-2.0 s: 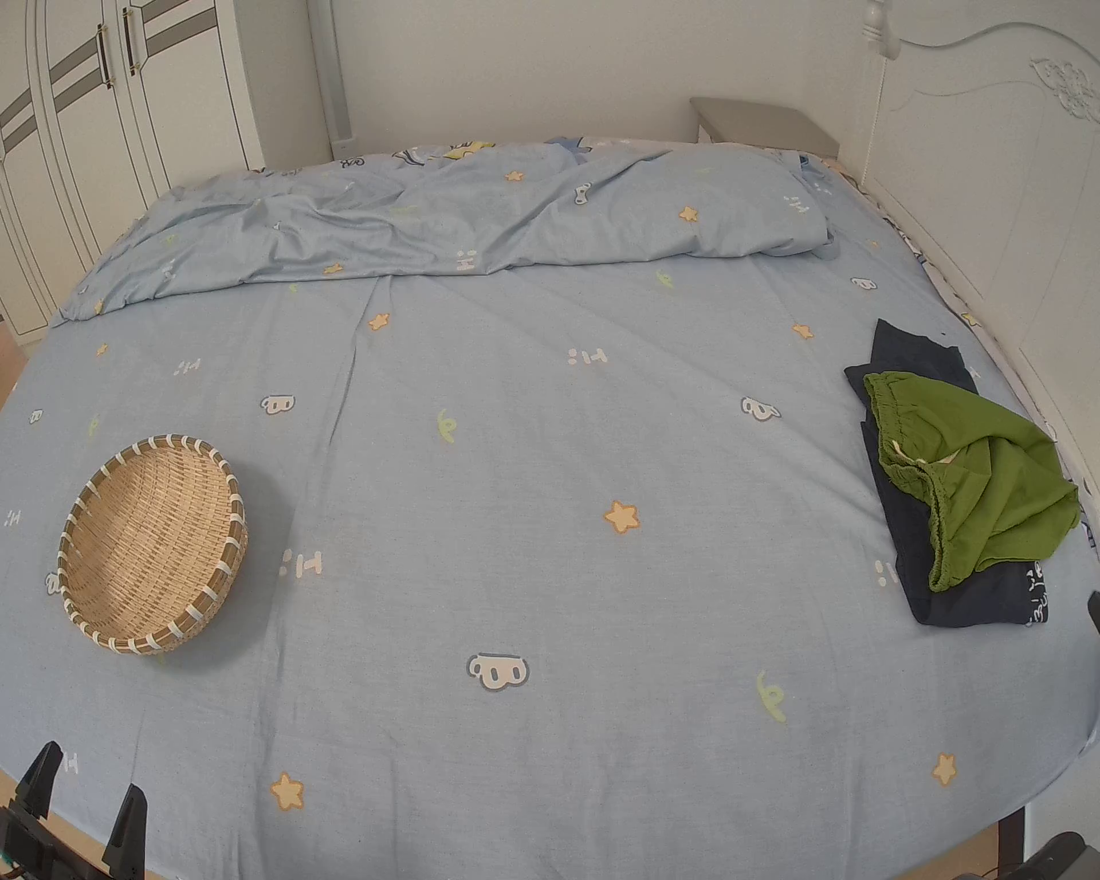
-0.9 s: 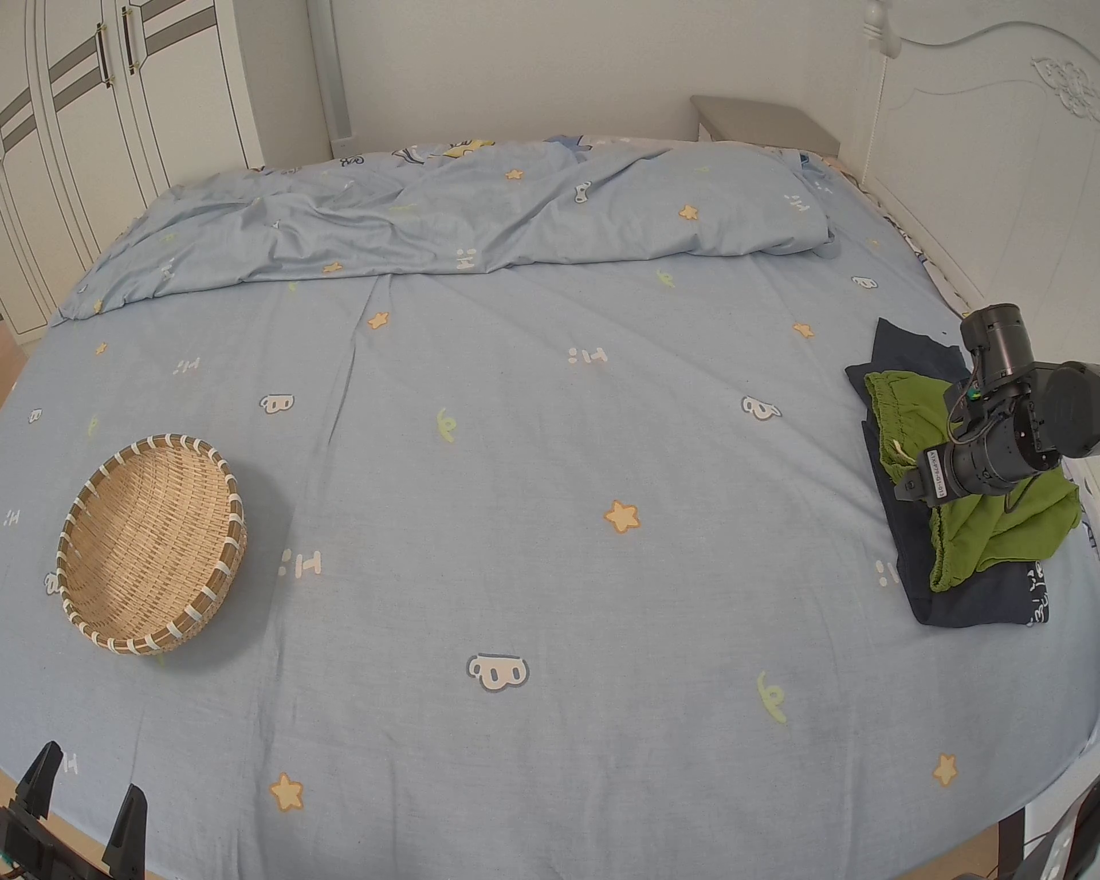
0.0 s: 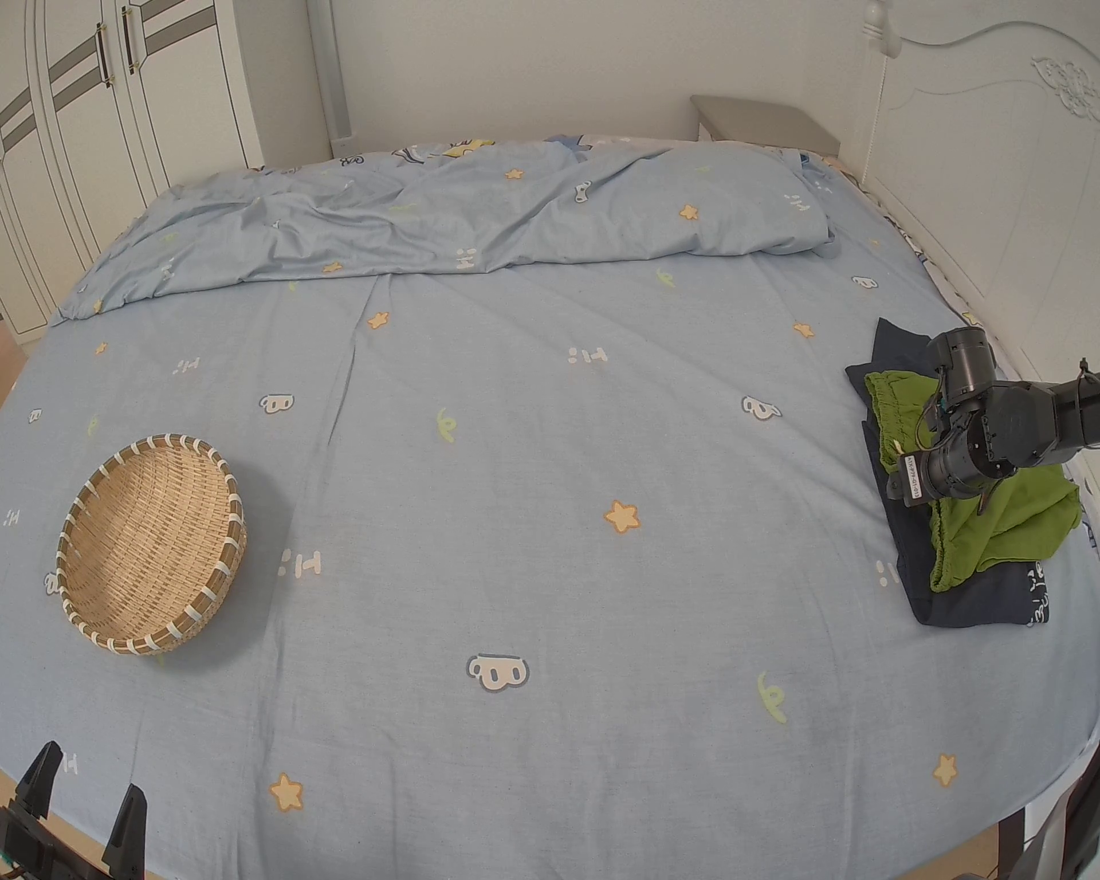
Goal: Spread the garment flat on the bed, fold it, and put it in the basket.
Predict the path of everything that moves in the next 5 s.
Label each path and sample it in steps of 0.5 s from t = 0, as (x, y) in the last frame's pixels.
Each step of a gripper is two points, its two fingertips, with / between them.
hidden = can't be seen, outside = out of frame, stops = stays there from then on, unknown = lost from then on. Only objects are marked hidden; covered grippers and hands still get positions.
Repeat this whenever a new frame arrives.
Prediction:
green shorts: (968, 473) (977, 475) (959, 472) (885, 461) (813, 505) (740, 553) (668, 600) stops
robot's left gripper: (53, 739)/(130, 783) (53, 739)/(130, 783) (53, 739)/(130, 783) (53, 739)/(130, 783) (53, 739)/(130, 783) (53, 739)/(130, 783) (54, 739)/(131, 784) (0, 686)/(63, 750) (140, 641)/(191, 695) (382, 699)/(450, 703) (430, 776)/(503, 777)
robot's right gripper: (888, 492)/(949, 473) (920, 491)/(928, 489) (931, 444)/(939, 442) (848, 415)/(858, 416) (624, 411)/(638, 417) (524, 542)/(540, 545) (423, 585)/(562, 595) (529, 569)/(659, 580) (740, 462)/(821, 505) (852, 445)/(909, 489) (886, 438)/(937, 483)

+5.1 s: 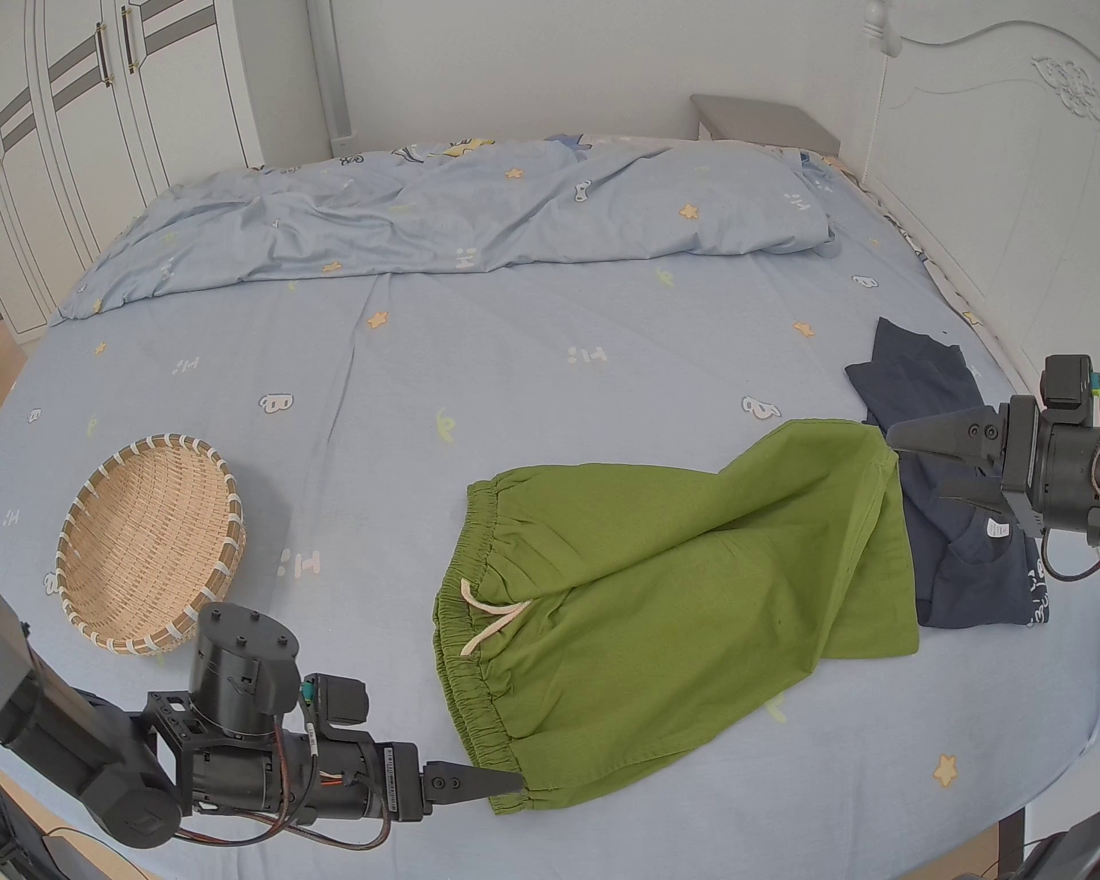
green shorts: (663, 603) (663, 603) (663, 603) (662, 607) (650, 631) (636, 636) (625, 636) (622, 636) (622, 636) (619, 641) (613, 653)
robot's left gripper: (440, 774)/(513, 774) (470, 776)/(541, 777) (489, 752)/(556, 750) (502, 764)/(509, 763) (417, 789)/(424, 787) (364, 754)/(370, 752) (331, 740)/(337, 737) (329, 736)/(335, 733) (329, 733)/(334, 730) (325, 729)/(331, 726) (322, 761)/(328, 758)
robot's right gripper: (887, 437)/(938, 483) (886, 437)/(937, 483) (884, 439)/(935, 484) (886, 437)/(937, 483) (894, 476)/(943, 516) (911, 619)/(954, 640) (881, 721)/(924, 715) (851, 740)/(890, 737) (827, 750)/(859, 746) (850, 746)/(855, 747) (854, 756)/(856, 756)

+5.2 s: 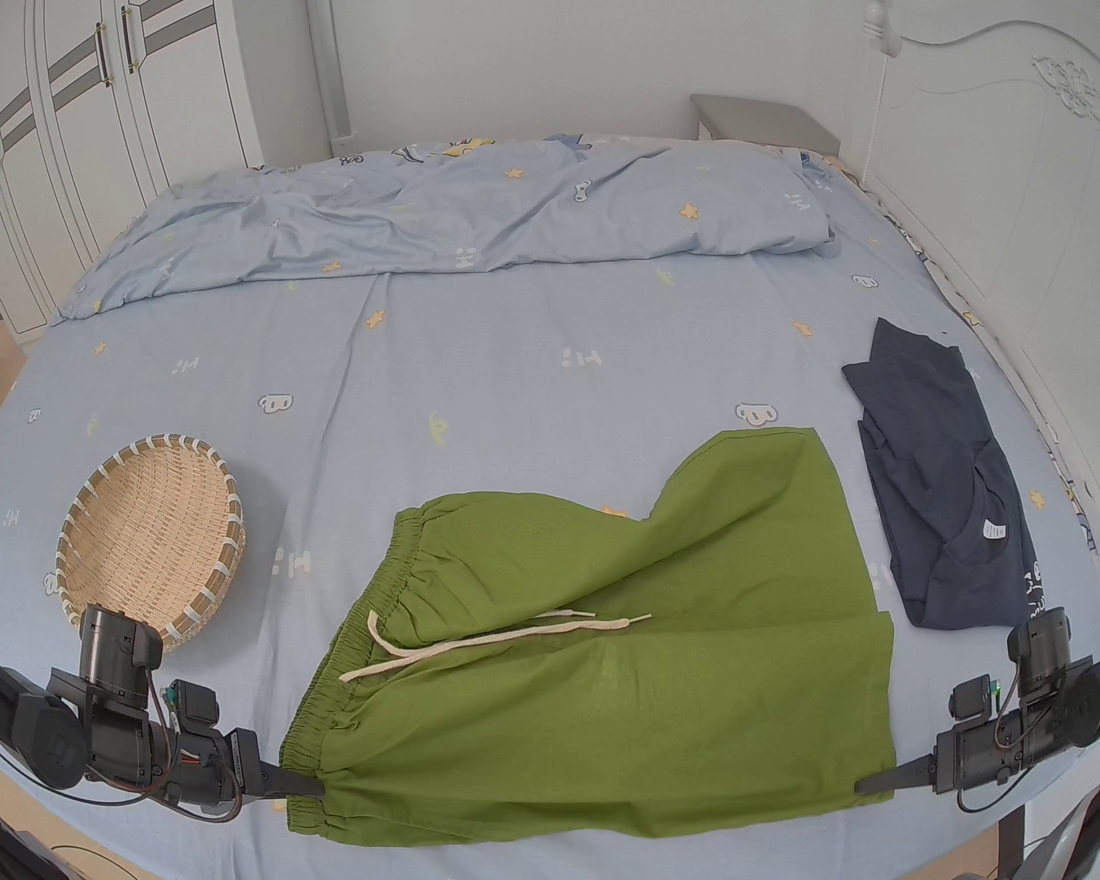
green shorts: (610, 658) (603, 680) (602, 687) (602, 687) (602, 687) (602, 687) (602, 687) (602, 687) (602, 687) (600, 686) (588, 667)
robot's left gripper: (310, 783)/(315, 781) (293, 818)/(299, 817) (296, 829)/(301, 828) (276, 834)/(329, 827) (258, 812)/(311, 802) (240, 672)/(280, 632) (301, 484)/(346, 423) (355, 552)/(403, 502) (374, 561)/(416, 521) (386, 539)/(391, 533) (355, 486)/(360, 481)
robot's right gripper: (852, 784)/(854, 784) (864, 801)/(867, 800) (857, 804)/(860, 803) (836, 818)/(873, 808) (863, 772)/(898, 755) (917, 647)/(948, 631) (894, 421)/(926, 425) (843, 431)/(879, 437) stops

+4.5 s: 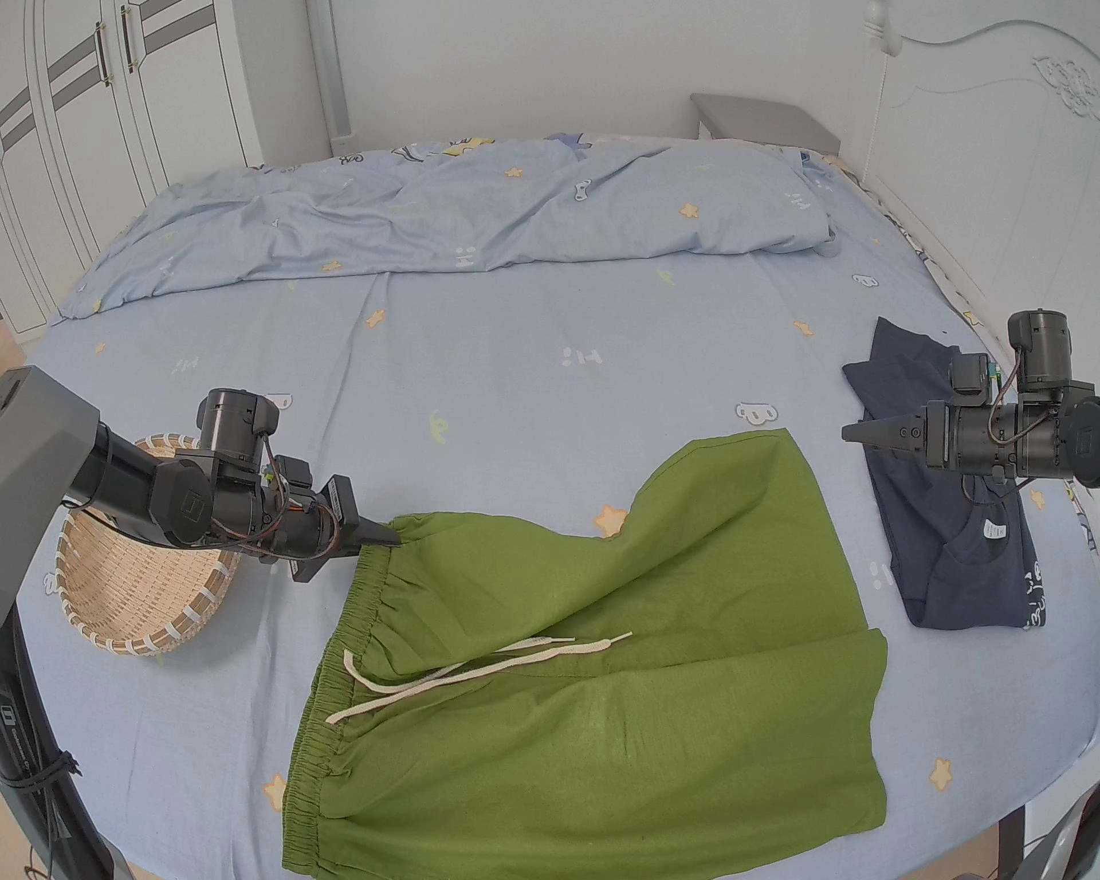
green shorts: (600, 686) (588, 667) (588, 667) (588, 667) (588, 666) (588, 663) (587, 649) (583, 635) (580, 624) stops
robot's left gripper: (386, 539)/(391, 533) (355, 486)/(360, 481) (356, 485)/(361, 480) (353, 482)/(358, 477) (352, 482)/(357, 477) (352, 482)/(357, 476) (350, 477)/(355, 472) (328, 454)/(333, 449) (320, 454)/(325, 449) (315, 454)/(320, 448) (305, 477)/(342, 434)
robot's right gripper: (841, 435)/(877, 440) (842, 434)/(878, 440) (815, 393)/(852, 401) (766, 427)/(804, 431) (753, 446)/(791, 450) (764, 457)/(770, 458) (773, 442)/(776, 443) (767, 415)/(771, 415) (761, 381)/(765, 382) (765, 364)/(769, 364) (738, 373)/(768, 378)

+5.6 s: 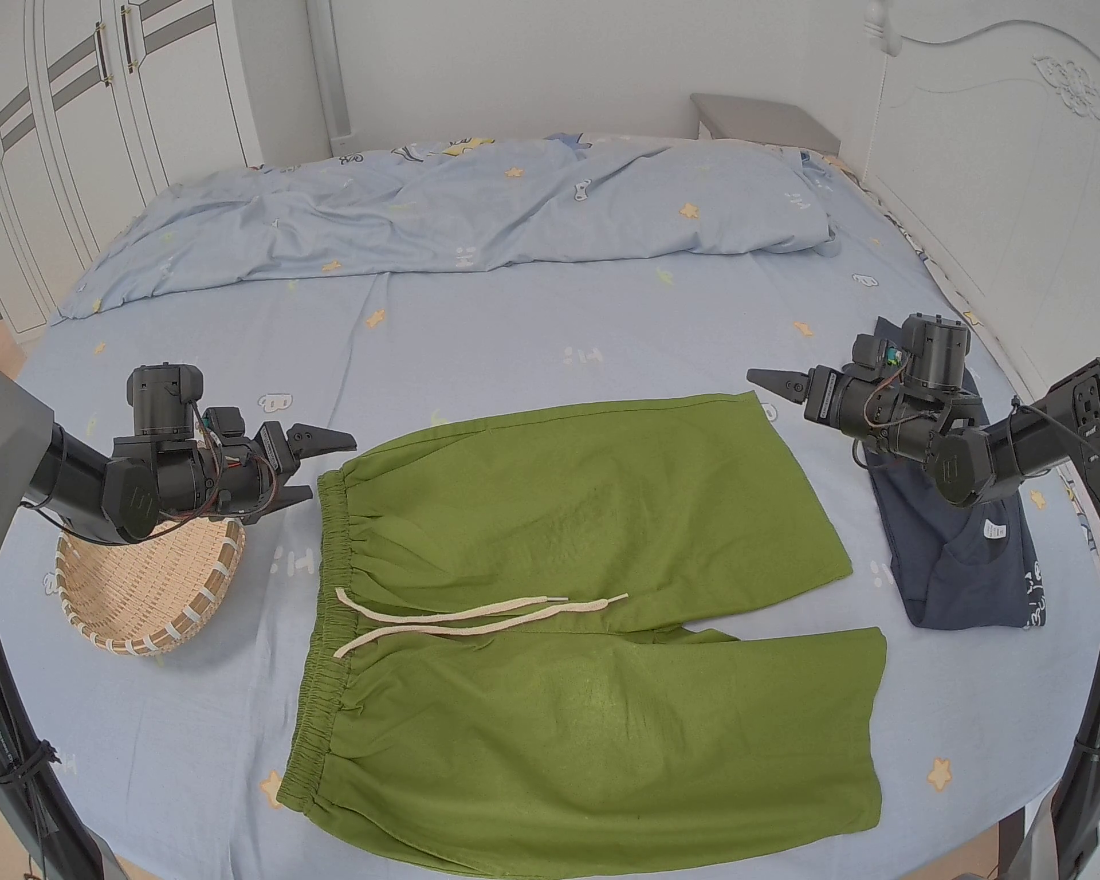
robot's left gripper: (305, 486)/(346, 440) (315, 545)/(359, 498) (354, 647)/(406, 614) (375, 701)/(430, 679) (378, 720)/(435, 702) (381, 741)/(439, 733) (384, 752)/(443, 747) (384, 754)/(442, 748) (383, 750)/(442, 744) (372, 652)/(421, 630) (344, 599)/(388, 569)
robot's right gripper: (746, 378)/(793, 392) (814, 514)/(860, 535) (848, 621)/(890, 641) (840, 639)/(876, 660) (812, 660)/(850, 676) (813, 618)/(846, 630) (840, 590)/(866, 600) (875, 527)/(894, 547) (812, 597)/(830, 607) (645, 654)/(702, 637) (630, 673)/(692, 658)

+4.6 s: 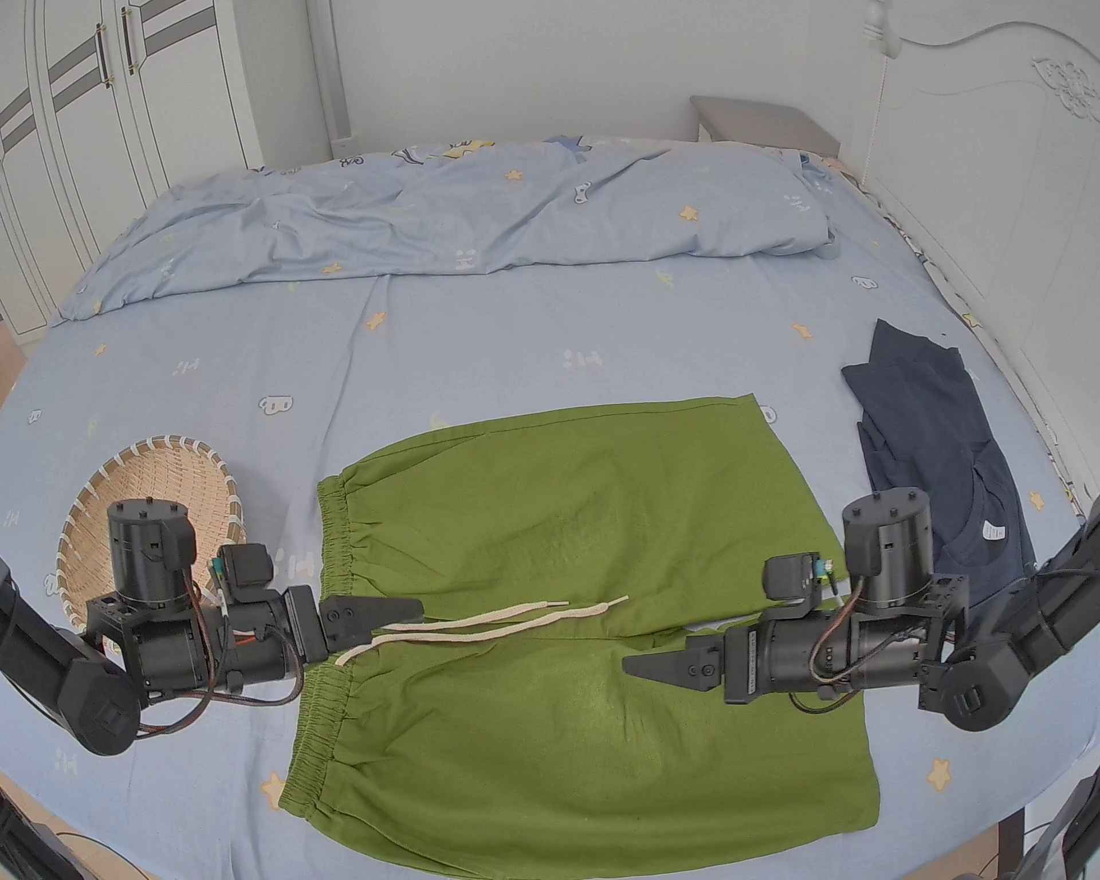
robot's left gripper: (366, 628)/(412, 602) (347, 607)/(391, 577) (377, 661)/(427, 643) (355, 658)/(401, 636) (334, 638)/(380, 614) (298, 706)/(336, 679) (272, 759)/(319, 746) (293, 784)/(343, 777) (320, 800)/(326, 799) (309, 792)/(315, 791) (312, 793)/(318, 792)
robot's right gripper: (621, 662)/(682, 642) (643, 667)/(704, 655) (710, 652)/(766, 649) (787, 625)/(835, 631) (817, 608)/(861, 617) (853, 614)/(893, 621) (865, 614)/(904, 619) (866, 615)/(904, 619) (859, 682)/(901, 679) (846, 826)/(889, 804) (828, 839)/(868, 817)

